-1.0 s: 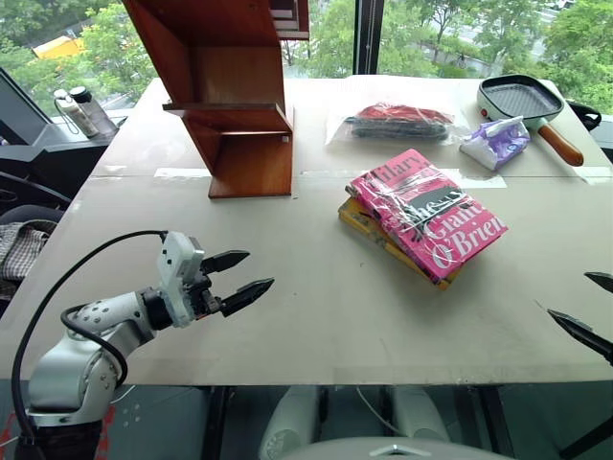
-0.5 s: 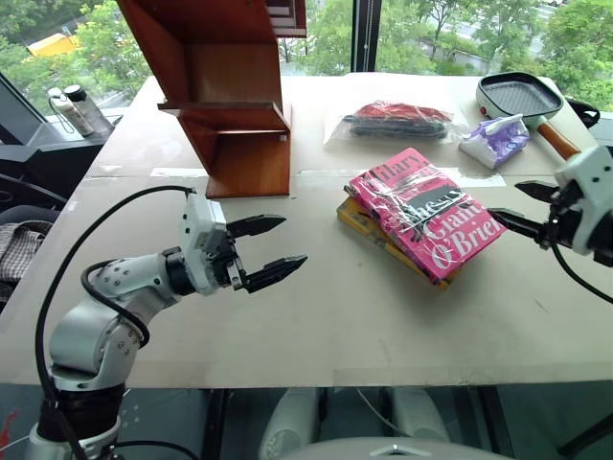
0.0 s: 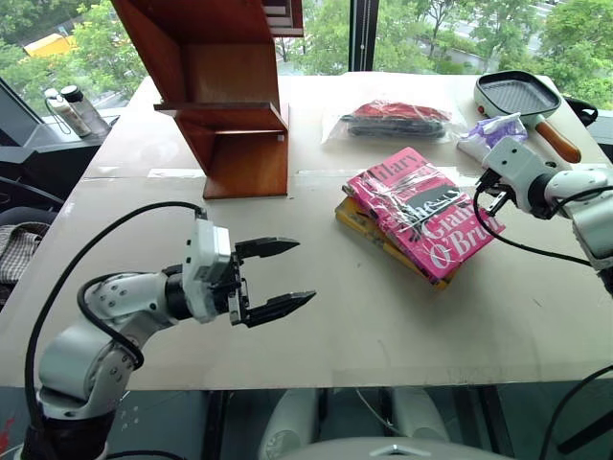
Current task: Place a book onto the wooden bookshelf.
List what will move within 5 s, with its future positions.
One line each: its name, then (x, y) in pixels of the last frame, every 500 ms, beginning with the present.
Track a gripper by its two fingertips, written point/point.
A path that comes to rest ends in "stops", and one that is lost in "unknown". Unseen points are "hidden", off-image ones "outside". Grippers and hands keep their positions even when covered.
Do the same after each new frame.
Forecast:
pink hardcover book: (425, 211) (414, 214) (401, 217) (395, 220) (403, 221) (400, 179) (383, 71) (264, 33) (219, 73) (218, 93) (226, 89)
left gripper: (300, 243)/(316, 292) (304, 242)/(320, 270) (313, 235)/(327, 236) (340, 229)/(351, 208) (372, 233)/(379, 217) (367, 188)/(372, 184) (347, 79)/(352, 89) (262, 38)/(269, 60) (232, 68)/(238, 90) (227, 75)/(237, 105) (235, 76)/(268, 130)
right gripper: (475, 187)/(485, 217) (490, 198)/(489, 233) (516, 210)/(499, 253) (540, 231)/(516, 280) (539, 231)/(511, 281) (535, 209)/(505, 258) (532, 158)/(500, 201) (531, 124)/(497, 164) (533, 113)/(499, 160) (536, 117)/(502, 165) (538, 145)/(506, 191)

